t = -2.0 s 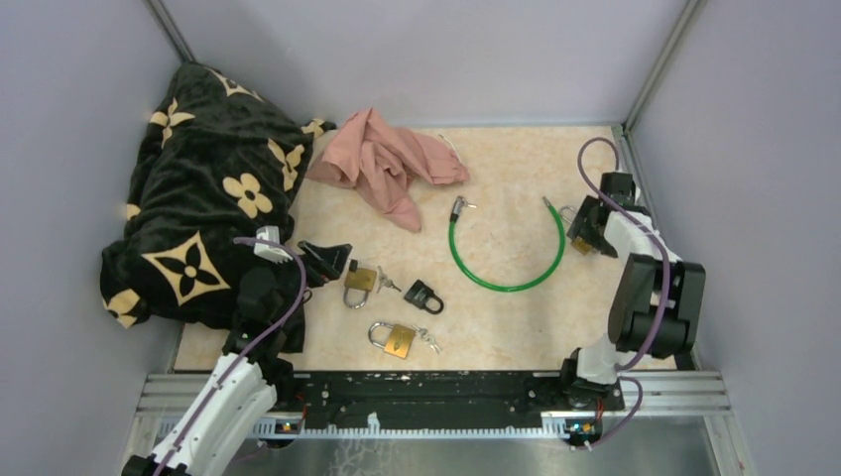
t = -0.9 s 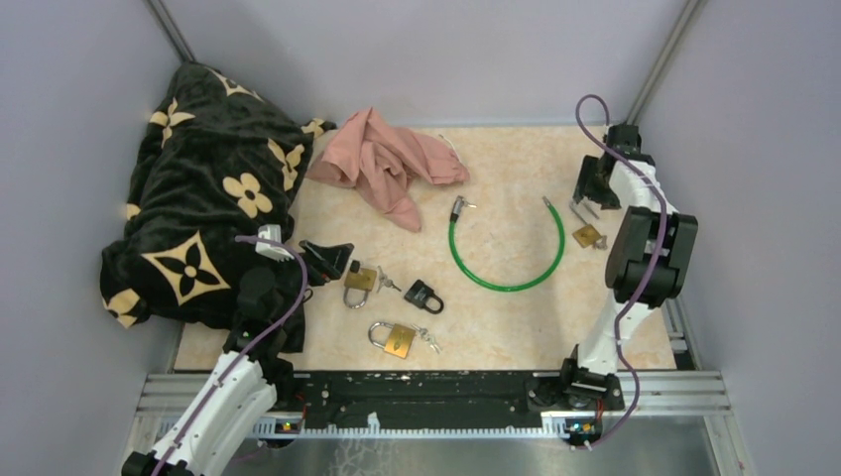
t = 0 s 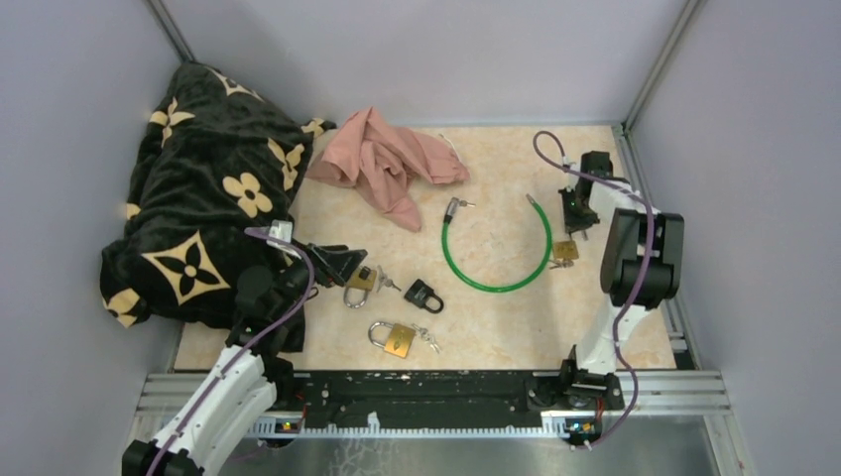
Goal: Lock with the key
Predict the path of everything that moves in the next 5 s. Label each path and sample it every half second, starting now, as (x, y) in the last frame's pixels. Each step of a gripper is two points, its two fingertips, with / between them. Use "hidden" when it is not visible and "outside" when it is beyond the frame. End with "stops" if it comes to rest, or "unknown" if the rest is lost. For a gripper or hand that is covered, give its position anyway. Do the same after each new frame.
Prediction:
long-shackle brass padlock: (566, 243) (542, 260) (500, 280) (465, 283) (454, 288) stops
small steel key bunch: (561, 264) (539, 285) (505, 301) (469, 307) (455, 307) stops
black-headed keys: hidden (411, 321) (415, 325) (395, 297) (387, 294) (386, 292) hidden hidden (336, 333) stops
robot's left gripper: (346, 246)/(364, 250) (415, 270)/(420, 299) (438, 278)/(431, 318) (399, 271)/(391, 309) (394, 259)/(395, 296) (397, 253)/(396, 282) (392, 238)/(398, 260) (390, 237)/(397, 258) (380, 227)/(391, 249) (354, 236)/(377, 244) (339, 233)/(363, 240)
robot's right gripper: (567, 230)/(568, 230) (540, 243)/(541, 243) (495, 264)/(496, 264) (466, 268)/(467, 268) (449, 272)/(451, 271) (429, 277)/(441, 257) (382, 299)/(391, 267) (375, 283)/(378, 273) (385, 277)/(386, 276) (401, 297)/(427, 274) (409, 304)/(436, 281)

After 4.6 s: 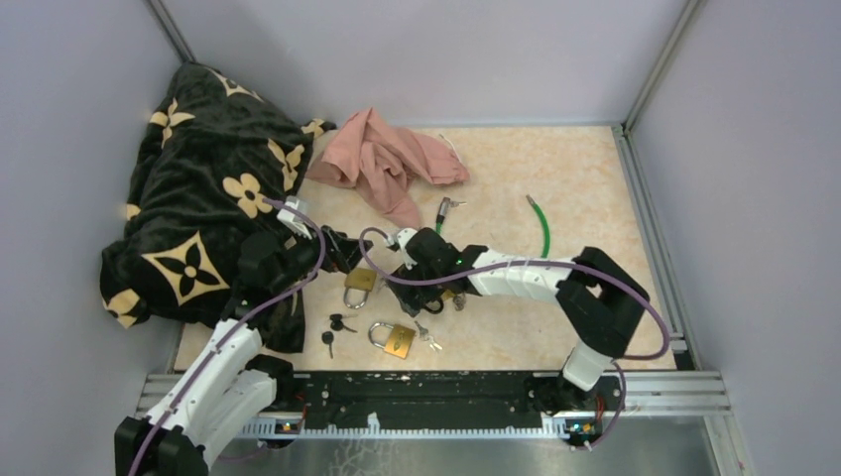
long-shackle brass padlock: (453, 285) (453, 285) (453, 285) hidden (440, 285) (438, 292) (435, 300) (434, 303) (438, 296) (438, 271) (432, 286)
small steel key bunch: (459, 302) (459, 302) (459, 302) (450, 303) (452, 306) (451, 314) (447, 323) (445, 327) hidden (469, 278) (464, 287)
green cable lock: (491, 246) (491, 246) (491, 246) (493, 244) (493, 243) (489, 250) (483, 258) stops
robot's left gripper: (346, 233)/(370, 240) (339, 234)/(364, 241) (344, 238)/(367, 246) (345, 239)/(368, 248) (359, 244)/(375, 272) (407, 284)/(396, 314) (438, 271)/(427, 290) (438, 280)/(437, 282) (431, 272)/(431, 272) (415, 271)/(415, 271) (409, 288)/(409, 288)
robot's right gripper: (403, 308)/(429, 283) (416, 284)/(439, 268) (438, 290)/(464, 280) (431, 293)/(455, 282) (435, 291)/(452, 283) (439, 321)/(452, 309) (438, 319)/(449, 305) (438, 320)/(449, 305) (436, 311)/(458, 283) (443, 294)/(459, 263) (435, 299)/(442, 271)

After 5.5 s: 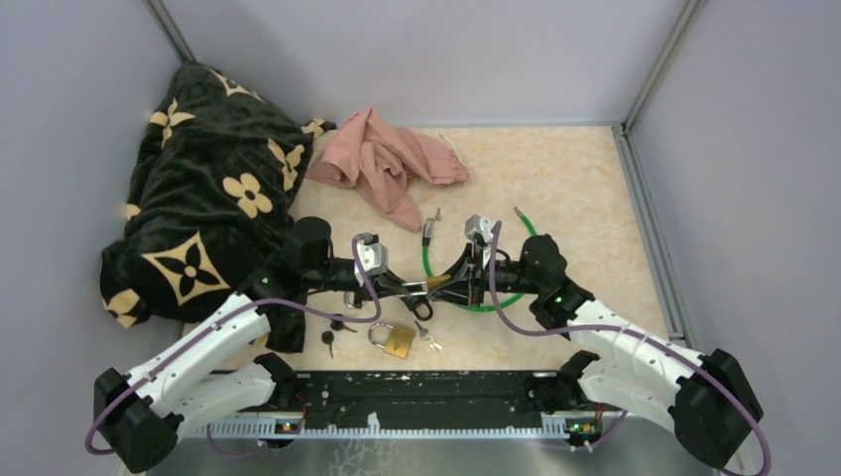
long-shackle brass padlock: (430, 284) (428, 274) (428, 271) (428, 268) (428, 265) (431, 257) (434, 250) (436, 258) (436, 265) stops
robot's left gripper: (409, 290)/(409, 290) (403, 272)/(405, 293) (397, 267)/(397, 288) (400, 278)/(400, 283) (406, 274)/(406, 274) (409, 264)/(409, 264) (414, 262)/(414, 262) (419, 270)/(419, 270) (414, 274)/(414, 274) stops
robot's right gripper: (427, 289)/(428, 285) (429, 280)/(430, 276) (427, 274)/(427, 269) (425, 276)/(425, 272) (424, 270)/(424, 265) (424, 260)/(424, 255) (425, 253)/(426, 247) (427, 262)/(426, 256) (431, 267)/(431, 261) stops

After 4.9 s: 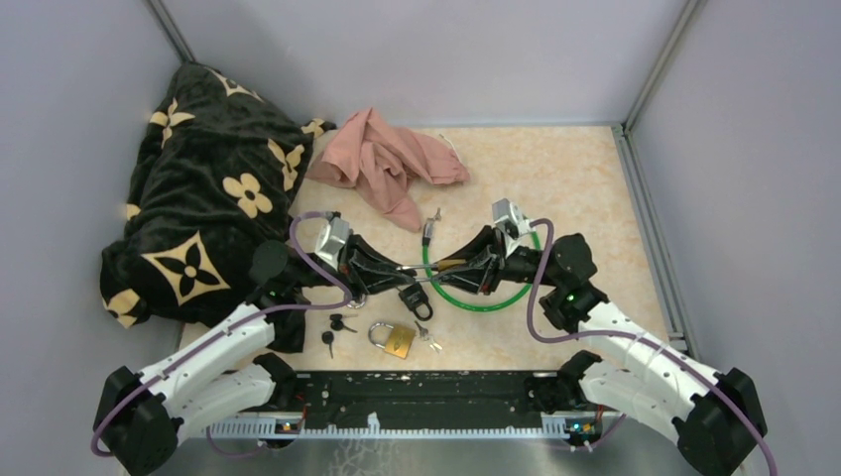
long-shackle brass padlock: (438, 266) (438, 255) (440, 244) (443, 229) (446, 223) (447, 237) (425, 284) (405, 314) stops
robot's left gripper: (416, 279)/(416, 279) (418, 277)/(418, 277) (421, 246)/(421, 246) (426, 232)/(426, 233) (435, 222)/(435, 223) (441, 228)/(441, 229) (423, 288)/(423, 289) (399, 296)/(400, 297) stops
robot's right gripper: (430, 271)/(430, 265) (426, 270)/(426, 264) (423, 247)/(424, 241) (425, 233)/(427, 227) (426, 219)/(430, 209) (432, 226)/(435, 215) (433, 307)/(436, 277) (428, 339)/(432, 316) (414, 328)/(416, 316) (410, 325)/(411, 319) (413, 324)/(413, 324)

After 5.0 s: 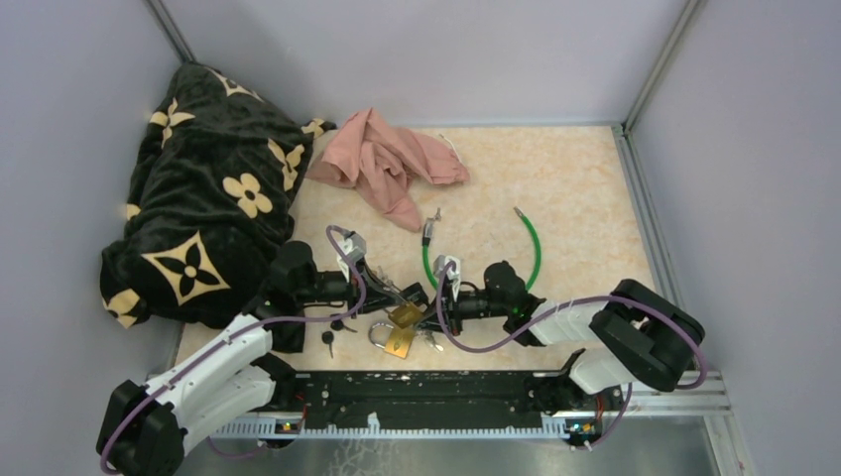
long-shackle brass padlock: (401, 309) (374, 295) (343, 279) (314, 265) (311, 270) (309, 275) (306, 280) (306, 280) (306, 280) hidden (301, 272)
small steel key bunch: (422, 326) (402, 303) (378, 276) (356, 250) (346, 254) (336, 258) (338, 258) (338, 258) (338, 258) hidden hidden
green cable lock: (481, 262) (481, 262) (481, 262) (481, 262) (481, 262) (481, 262) (481, 262) (482, 261) (488, 256) (492, 246) (485, 241)
robot's left gripper: (401, 298)/(401, 299) (380, 266)/(380, 267) (348, 236)/(349, 236) (298, 257)/(312, 252) (272, 250)/(301, 235) (279, 242)/(308, 230) (301, 242)/(327, 236) (304, 243)/(329, 238) (307, 243)/(332, 238) (374, 249)/(390, 264) (436, 237)/(450, 257)
robot's right gripper: (412, 325)/(412, 324) (418, 294)/(418, 294) (425, 302)/(425, 301) (347, 246)/(347, 245) (333, 253)/(334, 253) (365, 236)/(387, 223) (424, 229)/(436, 218) (417, 249)/(433, 242) (428, 247)/(429, 247) (442, 214)/(443, 215) (441, 213)/(442, 213)

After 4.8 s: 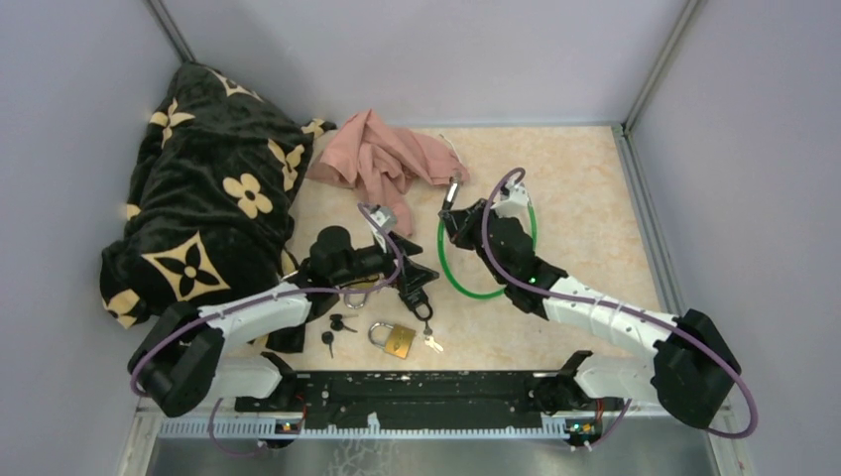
green cable lock: (486, 242) (482, 241) (464, 243) (461, 243) (459, 246) (430, 275) (426, 292) (423, 302) (423, 301) (420, 296) (413, 292)
robot's left gripper: (423, 249)/(438, 272) (444, 237)/(446, 239) (426, 247)/(427, 248) (422, 248)/(423, 249) (423, 251)/(424, 252) (407, 268)/(407, 269) (404, 295)/(403, 297) (407, 290)/(406, 293) (408, 291)/(408, 293) (409, 279)/(409, 282) (403, 278)/(403, 280)
robot's right gripper: (444, 212)/(445, 212) (439, 215)/(440, 216) (473, 237)/(499, 241) (502, 241)/(530, 247) (503, 234)/(504, 234) (459, 246)/(461, 243) (440, 289)/(442, 286) (439, 284)/(440, 281) stops

